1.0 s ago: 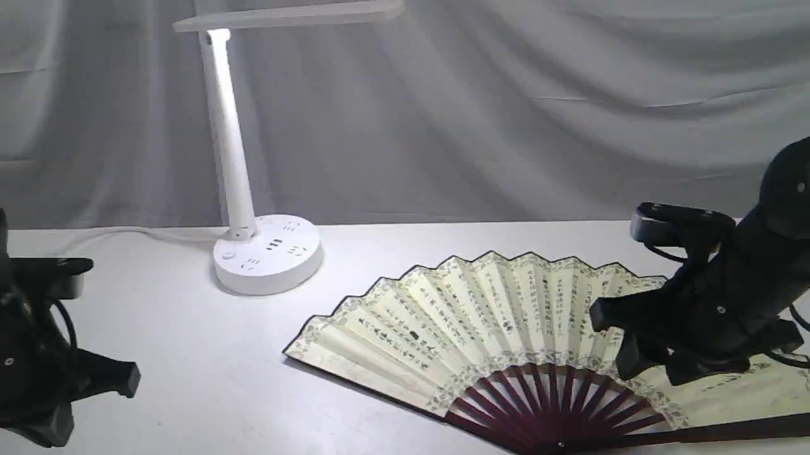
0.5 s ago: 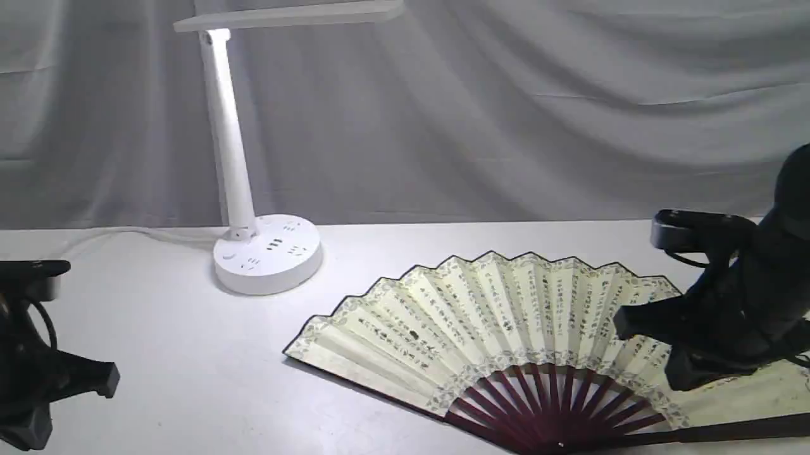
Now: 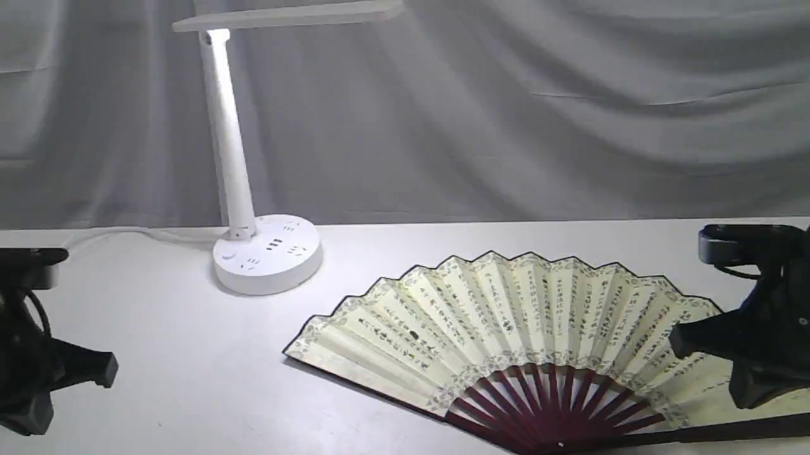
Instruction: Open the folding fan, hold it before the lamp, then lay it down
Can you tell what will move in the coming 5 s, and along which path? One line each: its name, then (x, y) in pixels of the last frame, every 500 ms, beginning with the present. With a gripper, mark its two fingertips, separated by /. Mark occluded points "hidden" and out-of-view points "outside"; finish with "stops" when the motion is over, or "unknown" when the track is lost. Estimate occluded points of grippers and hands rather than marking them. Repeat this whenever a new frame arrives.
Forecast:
robot's left gripper: (40, 428)/(40, 428) (25, 380)/(25, 380) outside outside outside outside outside outside outside outside outside
robot's right gripper: (740, 400)/(740, 400) (765, 372)/(765, 372) (806, 297)/(806, 297) outside outside outside outside outside outside outside outside

